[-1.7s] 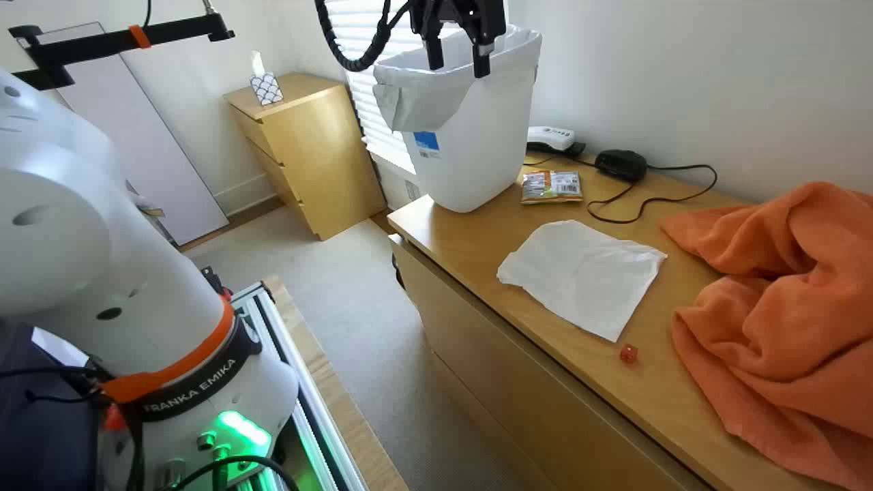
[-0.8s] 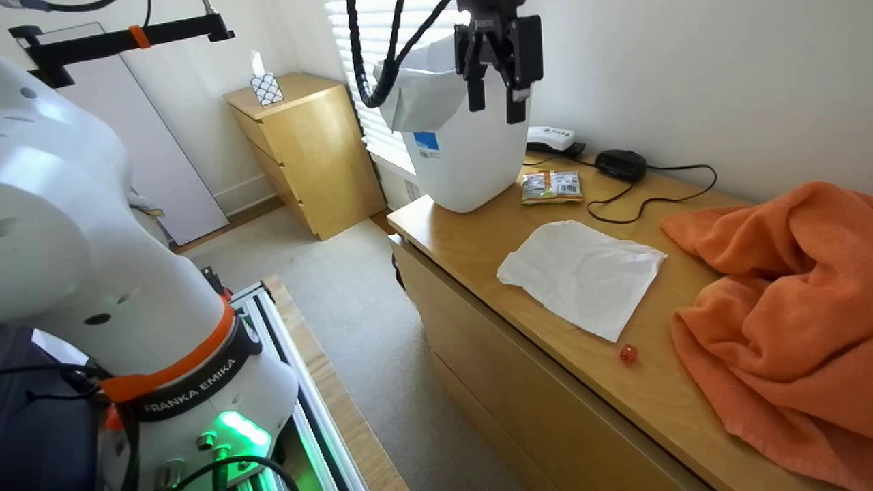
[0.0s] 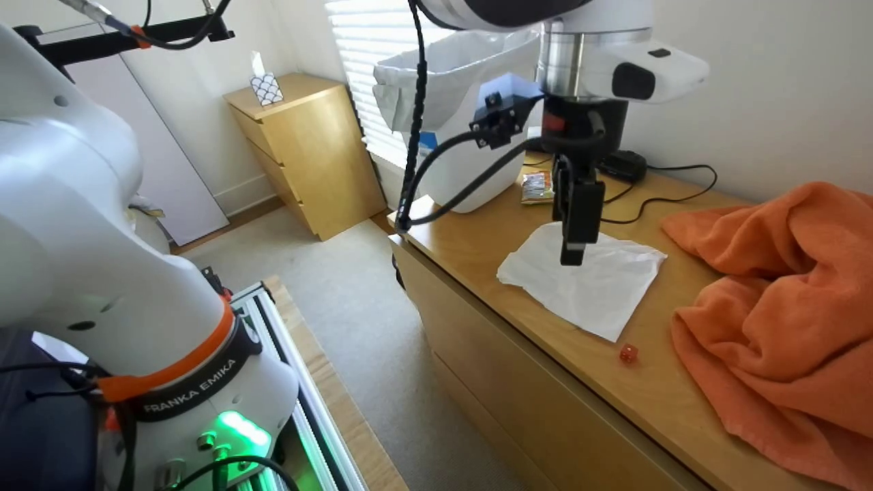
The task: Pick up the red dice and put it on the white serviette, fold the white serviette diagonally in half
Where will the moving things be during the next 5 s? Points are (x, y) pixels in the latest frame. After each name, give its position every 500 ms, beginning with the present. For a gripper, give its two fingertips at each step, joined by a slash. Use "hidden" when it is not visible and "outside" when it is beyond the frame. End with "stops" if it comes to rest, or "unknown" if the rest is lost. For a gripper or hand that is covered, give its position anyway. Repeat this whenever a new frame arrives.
red dice: (628, 353) (628, 353) (628, 353) (628, 353) (628, 353) hidden (633, 348) (638, 329) (625, 282) (596, 264) (572, 269)
gripper: (572, 263)/(561, 223) (592, 320)/(597, 270) (593, 323)/(599, 273) (596, 347)/(610, 296) (600, 362)/(623, 314) (620, 372)/(640, 327) (634, 359)/(641, 343) (637, 338)/(640, 329) (641, 283)/(642, 275) (589, 262)/(589, 255) (572, 275)/(571, 268)

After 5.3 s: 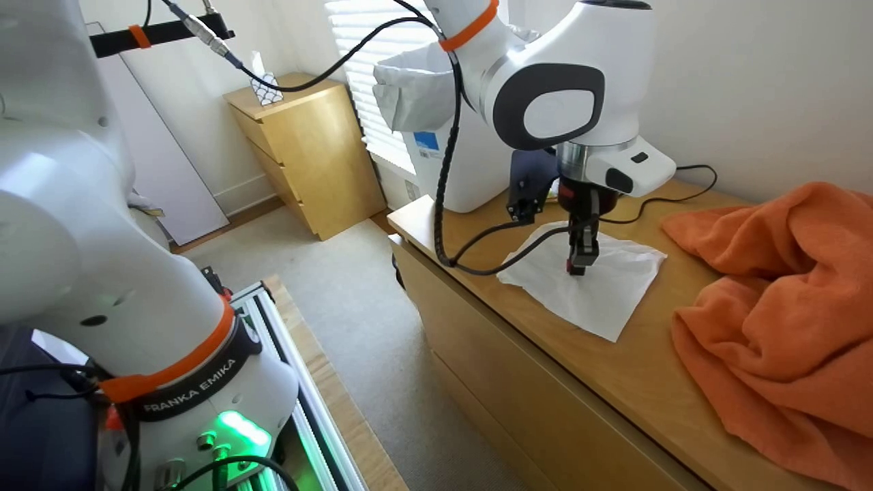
white serviette: (582, 276) (582, 276) (582, 276) (582, 276) (582, 276) (582, 276) (582, 276) (582, 276) (582, 273) (581, 266) (579, 256)
gripper: (576, 273)/(575, 266) (578, 278)/(576, 264) (596, 268)/(591, 231) (614, 304)/(615, 257) (609, 355)/(620, 301) (597, 353)/(603, 306) (607, 353)/(607, 301) (610, 348)/(609, 320) (611, 329)/(611, 329) (616, 277)/(616, 276) (599, 229)/(599, 229)

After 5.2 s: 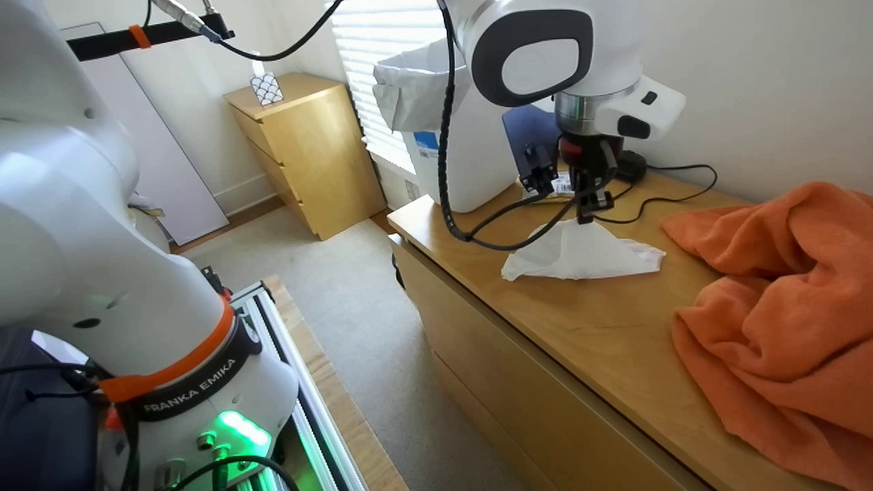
white serviette: (578, 252) (568, 249) (569, 248) (569, 248) (569, 248) (569, 248) (569, 248) (569, 248) (570, 247) (592, 240) (609, 235)
gripper: (584, 222)/(584, 221) (555, 222)/(555, 222) (546, 245)/(546, 244) (556, 251)/(548, 233) (574, 235)/(558, 198) (582, 221)/(565, 182) (579, 227)/(564, 193) (578, 227)/(572, 216) (583, 227)/(583, 227) (619, 213)/(619, 213) (621, 191)/(621, 191)

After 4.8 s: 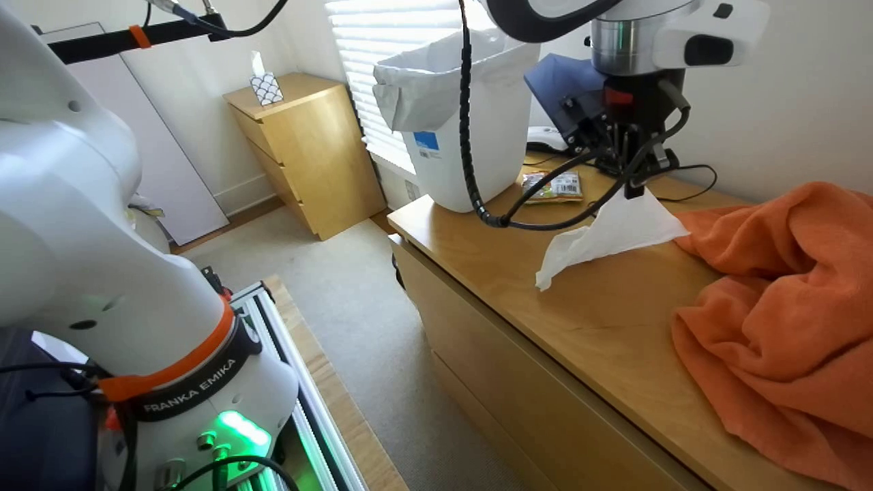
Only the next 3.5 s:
white serviette: (614, 233) (602, 237) (591, 240) (581, 246) (571, 253) stops
gripper: (633, 195)/(632, 195) (591, 195)/(591, 195) (559, 232)/(559, 232) (540, 258)/(540, 258) (534, 267)/(532, 264) (544, 268)/(528, 245) (550, 262)/(526, 227) (573, 232)/(546, 198)

